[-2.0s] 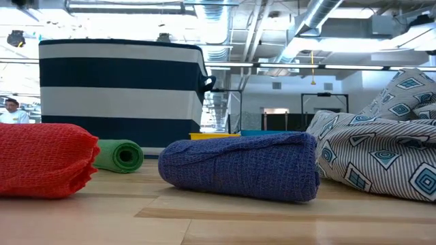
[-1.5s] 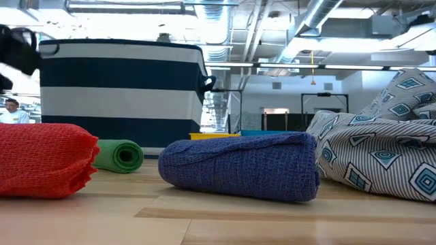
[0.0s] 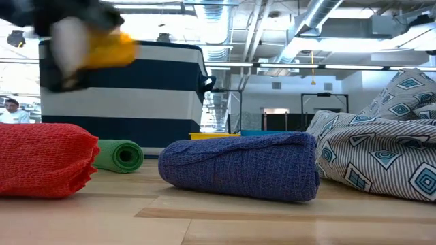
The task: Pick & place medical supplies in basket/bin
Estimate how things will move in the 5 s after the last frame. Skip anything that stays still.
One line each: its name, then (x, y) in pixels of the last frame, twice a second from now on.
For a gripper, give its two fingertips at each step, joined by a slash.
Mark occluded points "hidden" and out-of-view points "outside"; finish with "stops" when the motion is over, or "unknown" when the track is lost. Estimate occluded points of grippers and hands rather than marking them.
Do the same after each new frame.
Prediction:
orange pill bottle with white cap: (93, 48) (183, 19) (255, 20) (273, 31) (263, 36) (247, 86) hidden hidden hidden hidden hidden
robot's left gripper: (111, 60)/(113, 33) (189, 32)/(191, 5) (285, 27)/(292, 2) (270, 32)/(278, 23) (264, 45)/(269, 45) (244, 87)/(247, 98) (219, 108)/(221, 118) (215, 117)/(217, 128) (213, 111)/(217, 126) (227, 49)/(226, 41) outside

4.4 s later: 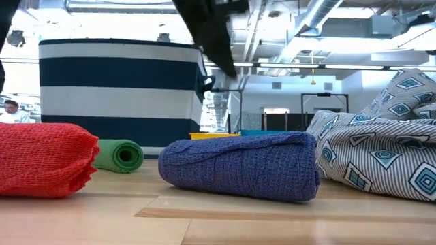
robot's left gripper: (231, 74)/(235, 77) outside outside outside outside outside outside outside outside (132, 59)/(144, 35) (221, 27)/(228, 4)

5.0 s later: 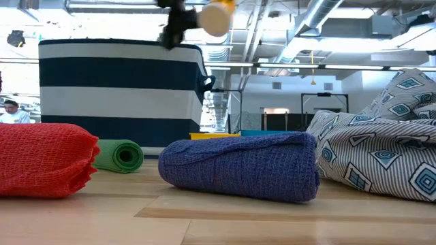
orange pill bottle with white cap: (217, 15) (253, 37) (256, 70) (241, 93) (226, 108) (224, 120) (221, 132) (217, 137) stops
robot's left gripper: (226, 25)/(233, 1) (272, 42)/(282, 26) (268, 70)/(275, 72) (240, 93)/(246, 100) (229, 102)/(233, 110) (220, 119)/(222, 127) (219, 113)/(221, 125) (228, 72)/(232, 69) (70, 44)/(62, 16) outside outside

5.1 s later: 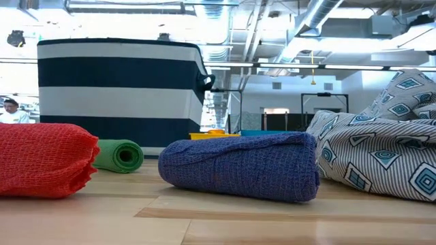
orange pill bottle with white cap: hidden hidden hidden hidden hidden (22, 125) (93, 93) (176, 56) (254, 23) (275, 37) (258, 39)
robot's left gripper: outside outside outside outside outside (25, 152)/(48, 148) (156, 54)/(166, 28) (212, 27)/outside (264, 40)/(275, 13) (279, 45)/(292, 27) (262, 36)/(273, 35)

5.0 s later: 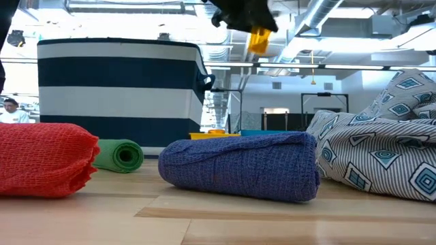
orange pill bottle with white cap: (260, 37) (242, 67) (225, 97) (215, 116) hidden hidden hidden hidden hidden hidden hidden
robot's left gripper: (264, 34)/(275, 31) (252, 93)/(257, 103) (227, 106)/(233, 117) (221, 110)/(229, 121) (242, 94)/(254, 99) (222, 45)/(225, 29) (125, 65)/(100, 43) (143, 61)/(105, 52) (134, 58)/(94, 41) (115, 112)/(71, 113) (117, 147)/(83, 154)

